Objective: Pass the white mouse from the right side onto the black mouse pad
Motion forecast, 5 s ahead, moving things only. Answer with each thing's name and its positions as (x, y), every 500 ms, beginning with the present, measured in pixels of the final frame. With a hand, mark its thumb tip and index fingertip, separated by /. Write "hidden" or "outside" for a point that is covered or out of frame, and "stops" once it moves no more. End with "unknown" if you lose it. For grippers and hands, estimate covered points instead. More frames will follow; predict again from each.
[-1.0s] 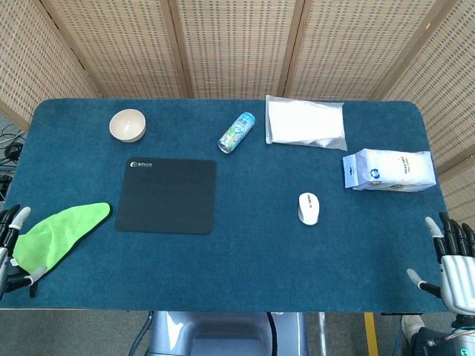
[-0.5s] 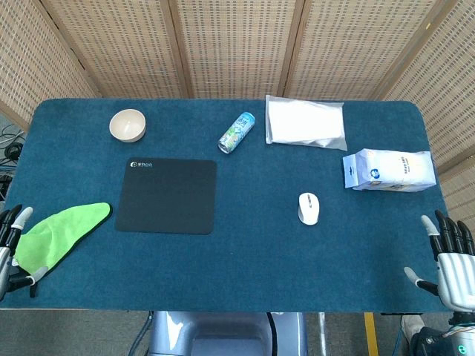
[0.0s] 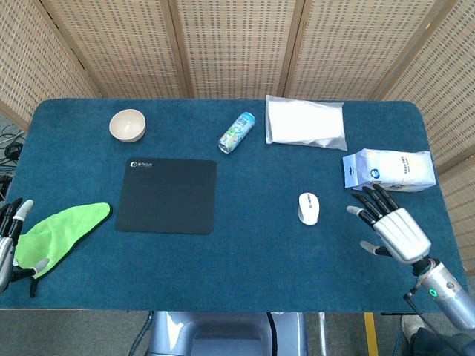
white computer mouse: (309, 208) (309, 208) (309, 208) (309, 208) (308, 210) (302, 212) (274, 213) (241, 219) (235, 219) stops
left robot hand: (48, 260)/(32, 201) (43, 252)/(23, 194) (42, 243)/(21, 187) (44, 240)/(23, 185) (45, 240)/(24, 185) (47, 240)/(27, 185) (48, 240)/(28, 185) (48, 241)/(29, 186) (47, 241)/(27, 186) (51, 239)/(35, 183) (77, 231)/(83, 180)
right robot hand: (361, 243)/(347, 208) (338, 225)/(315, 204) (302, 219)/(291, 210) (302, 217)/(292, 211) (302, 218)/(293, 213) (297, 220)/(287, 215) (270, 223)/(260, 219) (236, 229)/(225, 226) (229, 229)/(211, 223) (251, 220)/(230, 204) (359, 209)/(337, 171)

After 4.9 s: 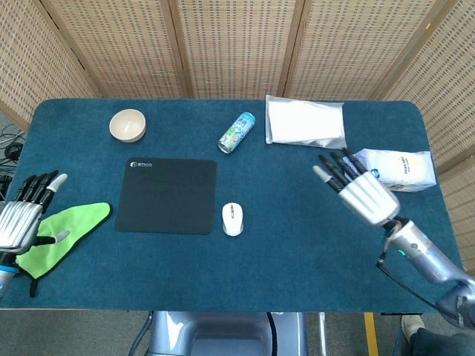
white computer mouse: (232, 220) (232, 220) (232, 220) (232, 219) (231, 219) (227, 219) (192, 207) (162, 198) stops
left robot hand: (69, 232)/(66, 175) (109, 226)/(149, 198) (167, 223)/(202, 211) (213, 221)/(239, 219) (227, 223)/(243, 223) (232, 225)/(243, 225) (198, 214)/(208, 211) (168, 207)/(179, 201) (166, 206)/(177, 201) (167, 206)/(189, 197) (152, 189)/(183, 165)
right robot hand: (345, 202)/(314, 168) (414, 236)/(431, 184) (422, 235)/(443, 183) (429, 234)/(455, 181) (436, 232)/(466, 180) (443, 231)/(474, 178) (436, 234)/(465, 181) (429, 235)/(453, 182) (427, 235)/(450, 182) (427, 234)/(452, 182) (423, 237)/(445, 184)

